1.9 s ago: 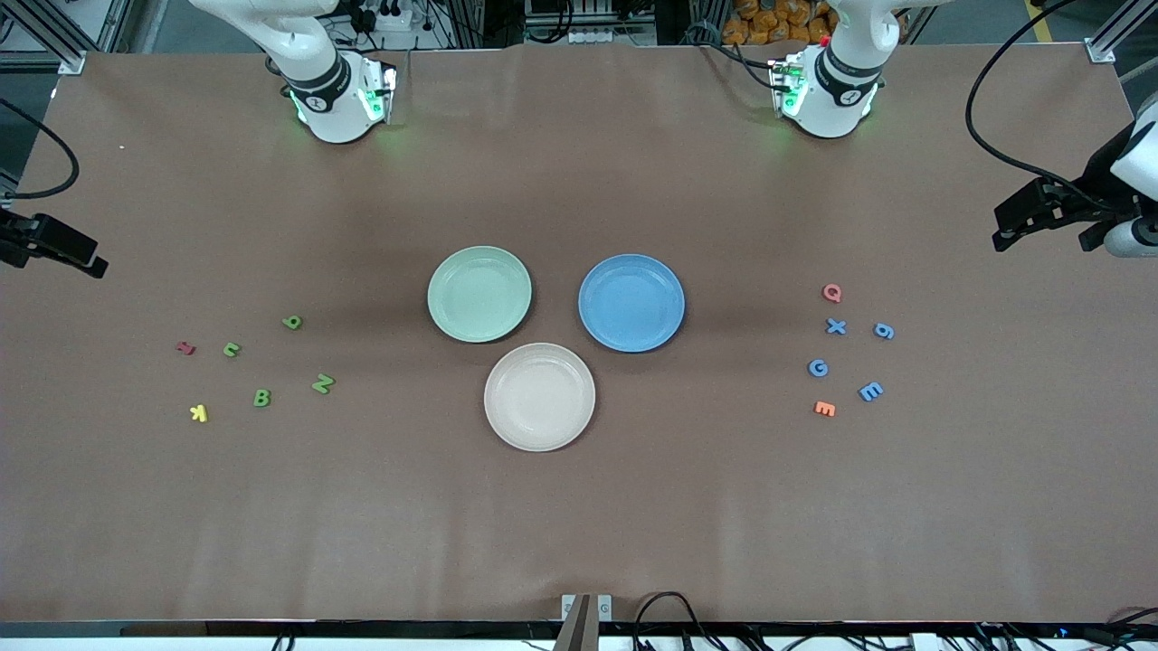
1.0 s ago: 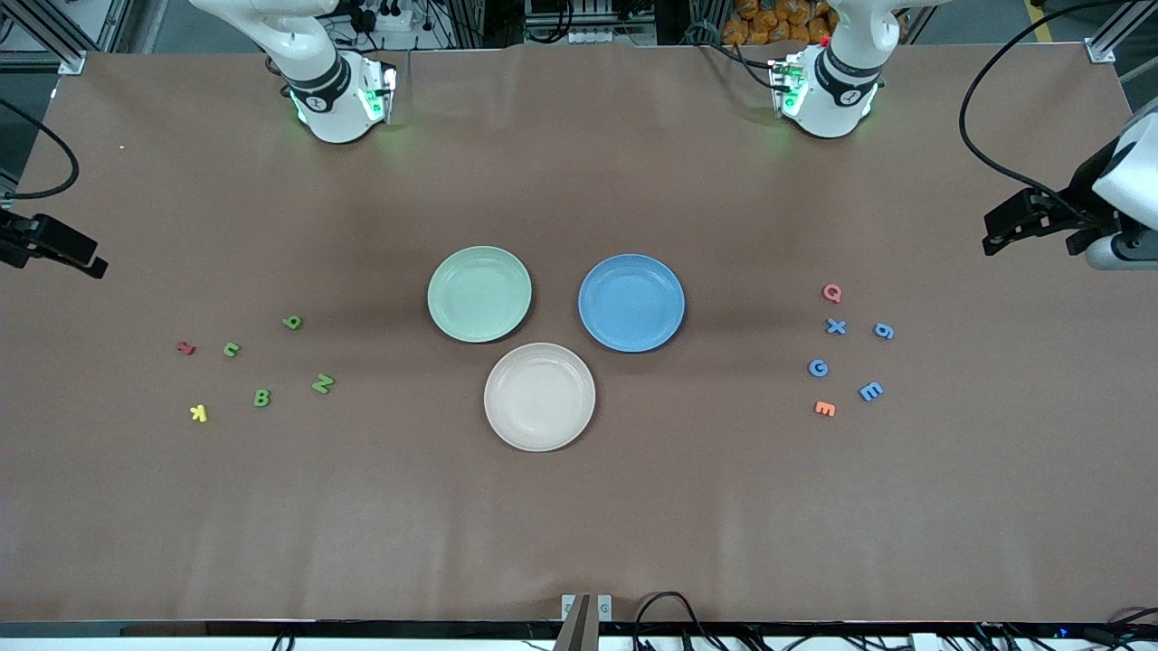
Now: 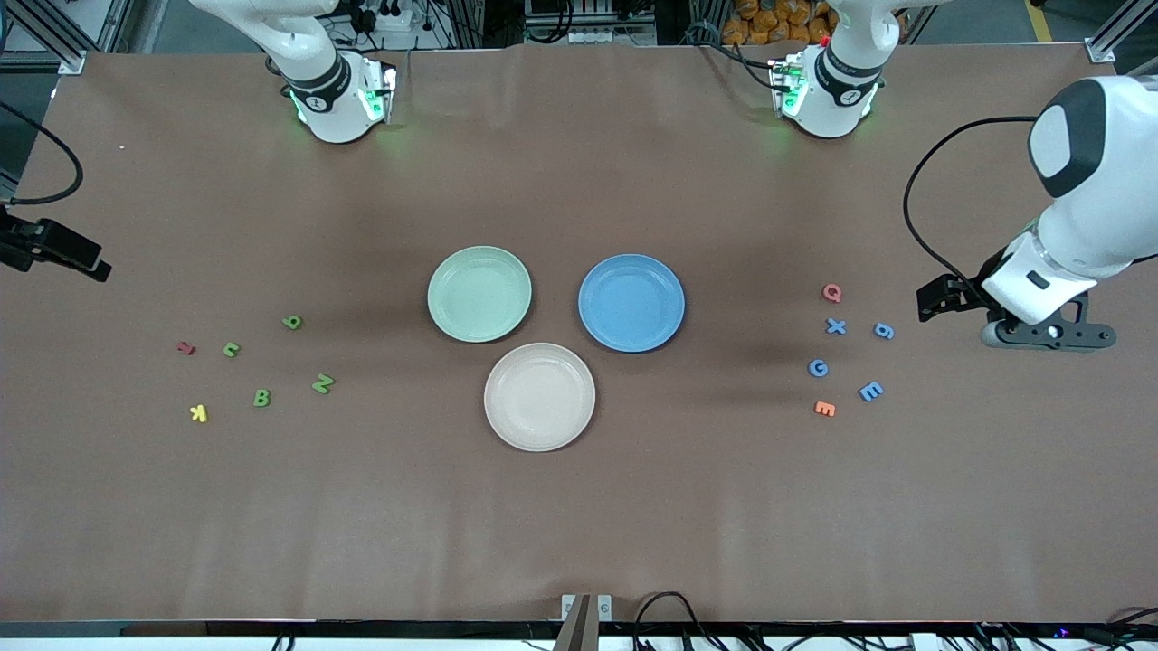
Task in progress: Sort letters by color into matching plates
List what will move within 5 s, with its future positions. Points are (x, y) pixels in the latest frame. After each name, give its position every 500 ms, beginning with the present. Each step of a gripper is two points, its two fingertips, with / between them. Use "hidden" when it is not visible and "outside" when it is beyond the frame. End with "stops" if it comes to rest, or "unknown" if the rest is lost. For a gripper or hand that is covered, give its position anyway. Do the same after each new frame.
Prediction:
robot's left gripper: (924, 318)/(987, 320) (911, 331)/(971, 346) (913, 345)/(968, 369) (897, 364)/(945, 394) (880, 381)/(924, 413) (869, 383)/(912, 414) (856, 382)/(895, 410) (857, 384)/(890, 407) (860, 387)/(885, 405) (865, 393)/(877, 401) (856, 395)/(868, 404)
robot's right gripper: (35, 266)/(105, 275) (68, 280)/(134, 288) (120, 296)/(173, 316) (186, 311)/(224, 335) (220, 315)/(250, 344) (246, 315)/(273, 344) (260, 314)/(287, 342) (266, 315)/(293, 343) (273, 306)/(300, 333) stops

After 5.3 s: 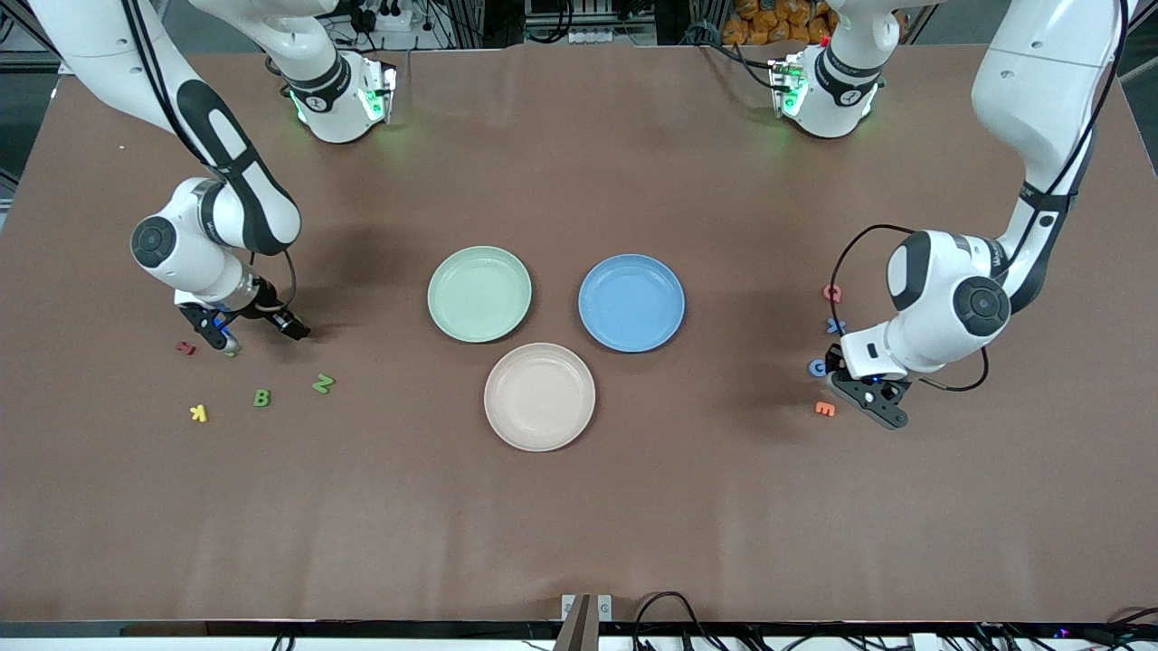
green letter P: hidden (291, 322) hidden hidden hidden hidden hidden hidden hidden hidden (467, 291)
robot's left gripper: (830, 385)/(843, 394) (790, 361)/(803, 369) (724, 338)/(737, 343) (670, 316)/(684, 319) (643, 306)/(657, 308) (621, 305)/(656, 310) (634, 323)/(683, 330) (710, 357)/(760, 368) (757, 359)/(807, 367) (792, 362)/(840, 370) (788, 355)/(835, 366)
robot's right gripper: (283, 310)/(305, 332) (285, 314)/(302, 331) (287, 318)/(298, 329) (287, 317)/(298, 328) (286, 316)/(300, 321) (344, 309)/(360, 310) (411, 284)/(429, 284) (439, 272)/(456, 273) (447, 278)/(472, 280) (414, 289)/(460, 293) (346, 316)/(391, 324)

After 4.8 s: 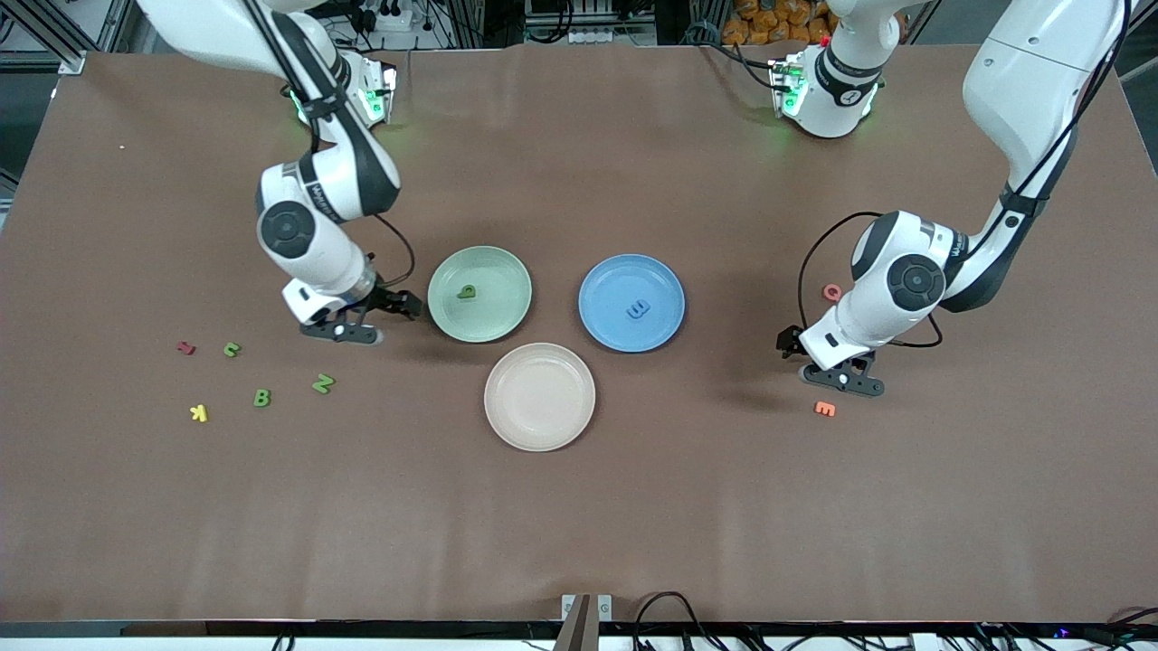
robot's left gripper: (786, 356)/(833, 366) (801, 358)/(848, 369) (793, 359)/(839, 370) (797, 364)/(834, 374) (799, 366)/(828, 374) (805, 370)/(822, 374) (807, 374)/(824, 379) (767, 367)/(785, 370) (712, 355)/(730, 357) (672, 325)/(690, 324) (648, 307)/(665, 305)
robot's right gripper: (366, 309)/(412, 314) (312, 332)/(355, 346) (294, 355)/(333, 374) (291, 368)/(329, 388) (297, 373)/(335, 392) (300, 372)/(337, 390) (304, 376)/(333, 390) (310, 380)/(328, 389) (311, 381)/(326, 389) (311, 381)/(325, 388) (319, 372)/(334, 379)

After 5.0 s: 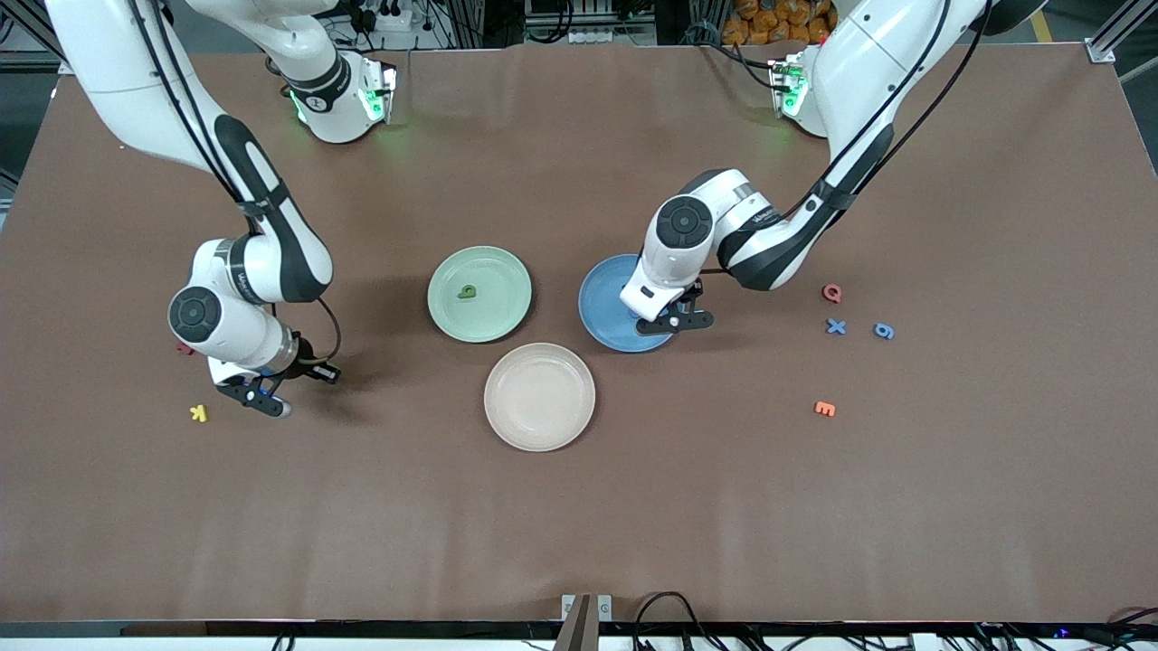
robot's left gripper: (647, 307)/(665, 305) (644, 304)/(662, 301) (628, 314)/(672, 304) (663, 332)/(712, 323) (744, 340)/(798, 336) (795, 338)/(847, 340) (819, 331)/(866, 334) (812, 325)/(858, 328) stops
robot's right gripper: (320, 371)/(335, 378) (351, 343)/(368, 348) (420, 313)/(437, 315) (463, 284)/(482, 286) (443, 283)/(489, 290) (384, 319)/(432, 322) (309, 354)/(359, 349) (249, 374)/(300, 366) (238, 385)/(287, 375) (240, 395)/(288, 384) (234, 402)/(282, 391)

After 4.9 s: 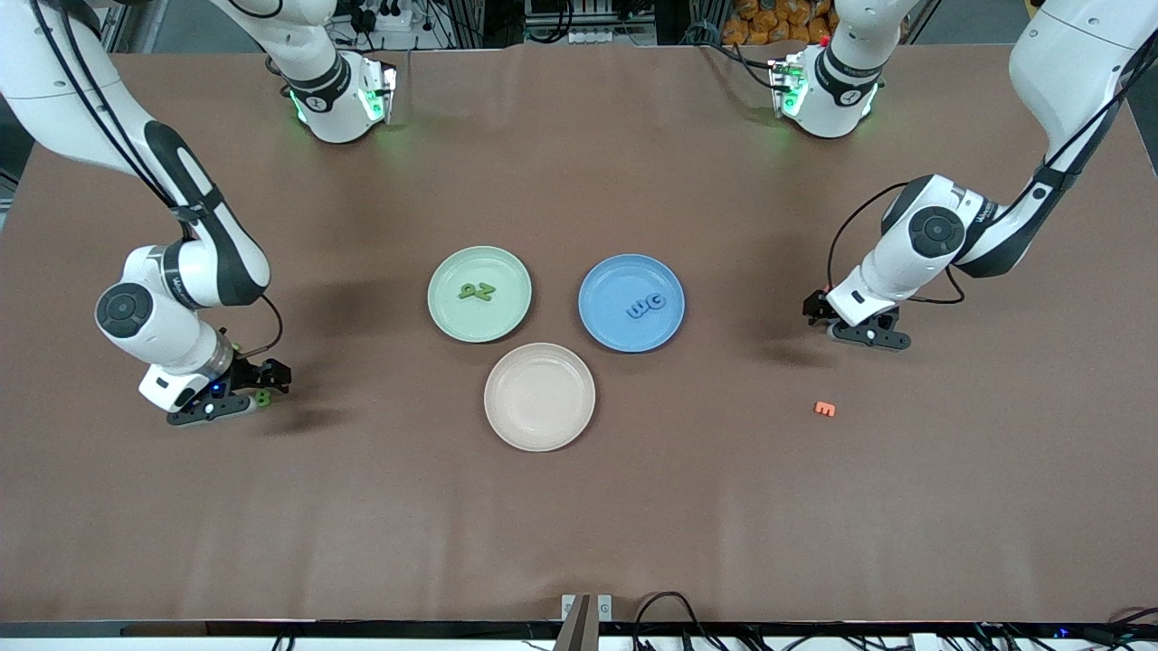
robot's left gripper: (812, 322)/(858, 330) (813, 323)/(856, 330) (816, 323)/(857, 330) (821, 326)/(851, 331) (829, 331)/(846, 333) (831, 338)/(849, 340) (812, 337)/(831, 340) (763, 329)/(782, 329) (711, 318)/(730, 317) (660, 307)/(678, 306) (640, 312)/(658, 309)
robot's right gripper: (235, 401)/(283, 390) (232, 407)/(280, 396) (232, 408)/(277, 397) (242, 407)/(269, 401) (245, 407)/(261, 403) (239, 407)/(254, 403) (245, 405)/(260, 402) (274, 390)/(289, 389) (338, 361)/(353, 361) (400, 329)/(415, 327) (443, 302)/(458, 299)

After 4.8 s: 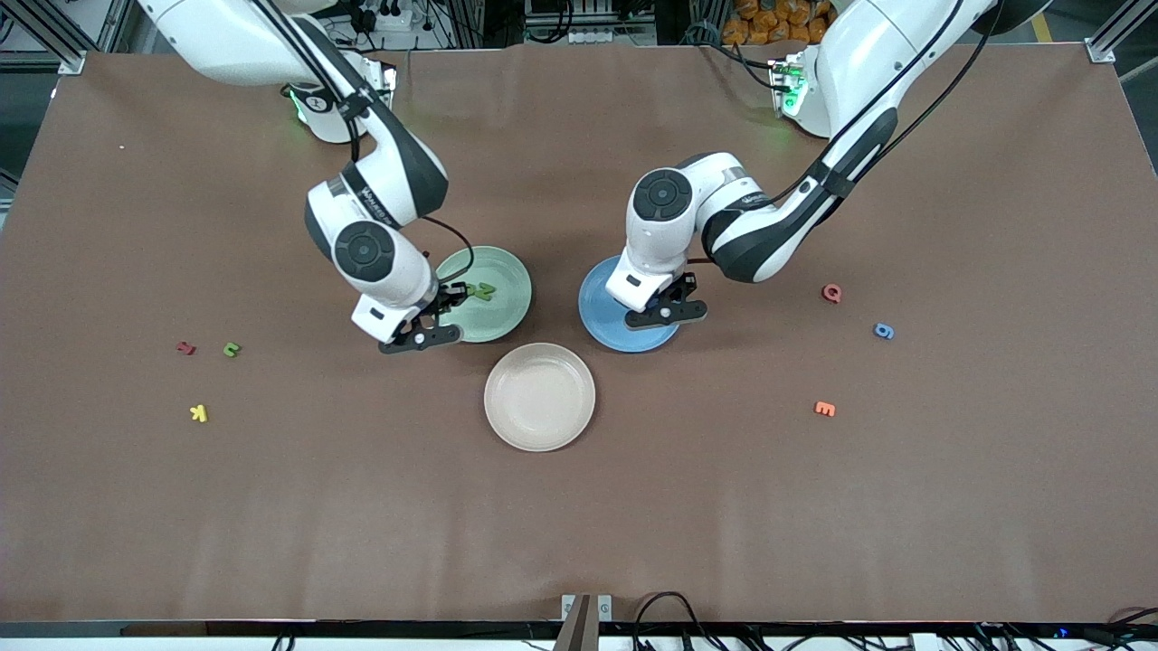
robot's left gripper: (642, 309)/(660, 306) (636, 314)/(657, 310) (625, 314)/(672, 305) (659, 326)/(707, 316) (692, 340)/(742, 333) (706, 346)/(757, 337) (709, 347)/(760, 339) (735, 353)/(786, 348) (772, 356)/(824, 356) (799, 359)/(852, 361) (834, 365)/(888, 366)
robot's right gripper: (432, 309)/(447, 306) (452, 295)/(469, 291) (438, 296)/(480, 288) (386, 318)/(436, 311) (309, 346)/(359, 332) (241, 363)/(290, 337) (217, 357)/(261, 327) (200, 351)/(240, 318) (197, 358)/(235, 323) (200, 363)/(236, 327) (209, 367)/(243, 332)

